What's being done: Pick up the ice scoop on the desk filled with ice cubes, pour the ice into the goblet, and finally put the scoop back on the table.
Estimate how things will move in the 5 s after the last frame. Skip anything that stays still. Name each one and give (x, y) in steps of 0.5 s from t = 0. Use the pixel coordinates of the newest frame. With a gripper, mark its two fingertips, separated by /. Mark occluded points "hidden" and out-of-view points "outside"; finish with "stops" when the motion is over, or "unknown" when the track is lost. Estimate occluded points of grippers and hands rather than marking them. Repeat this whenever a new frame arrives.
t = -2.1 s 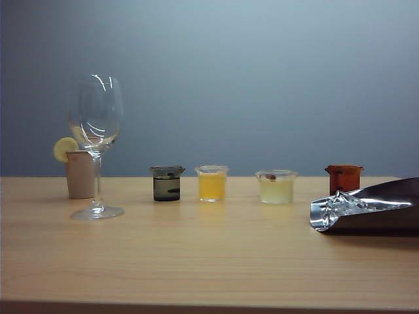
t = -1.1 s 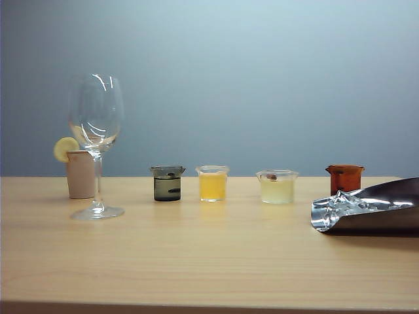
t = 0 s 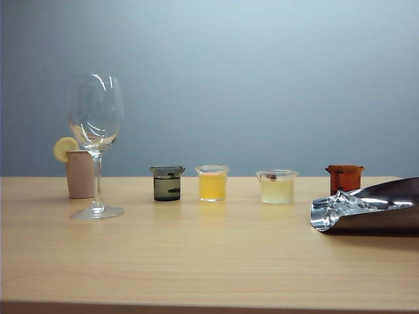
metal ice scoop: (383, 209) (383, 209) (383, 209) (383, 209) (383, 209) (383, 209) (383, 209) (383, 209) (384, 206) (379, 196) (365, 153)
pile of clear ice cubes: (354, 208) (354, 208) (354, 208) (354, 208) (354, 208) (354, 208) (354, 208) (354, 208) (354, 207) (347, 192) (347, 151)

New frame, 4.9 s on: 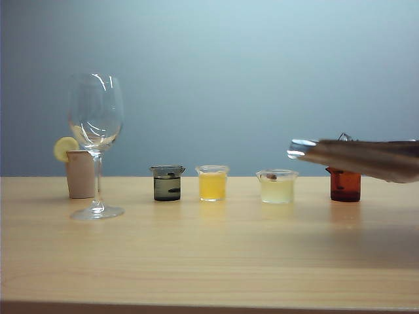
metal ice scoop: (370, 159) (333, 113) (283, 54) (246, 35) (211, 38) (187, 39) (180, 34) (155, 39) (161, 49) (166, 56) (166, 58)
pile of clear ice cubes: (347, 151) hidden hidden hidden hidden hidden hidden hidden hidden (139, 61) (124, 72)
robot's right gripper: outside (380, 113)/(381, 121) (322, 63)/(322, 70) (293, 40)/(294, 47) (259, 40)/(260, 47) (243, 40)/(245, 47) (230, 20)/(232, 27) (212, 39)/(213, 46) (213, 42)/(215, 49) stops

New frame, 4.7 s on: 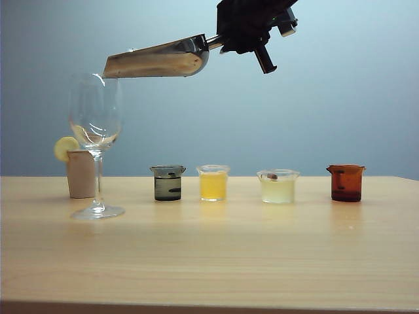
metal ice scoop: (168, 58) (166, 58) (165, 58) (169, 58) (181, 41) (209, 20) (269, 29) (330, 50) (378, 79) (406, 109) (414, 141)
pile of clear ice cubes: (139, 61) (116, 78) (97, 100) (95, 124) stops
robot's right gripper: (216, 43)/(219, 50) (214, 40)/(217, 46) (216, 40)/(219, 46) (218, 38)/(221, 45) (222, 36)/(224, 42) (261, 10)/(263, 17) (311, 19)/(313, 26) (367, 33)/(370, 39) (416, 51)/outside outside outside

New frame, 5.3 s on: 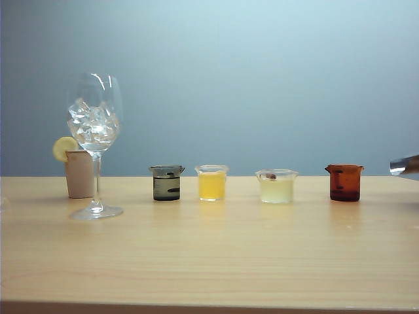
metal ice scoop: (414, 164) (413, 184) (412, 192) stops

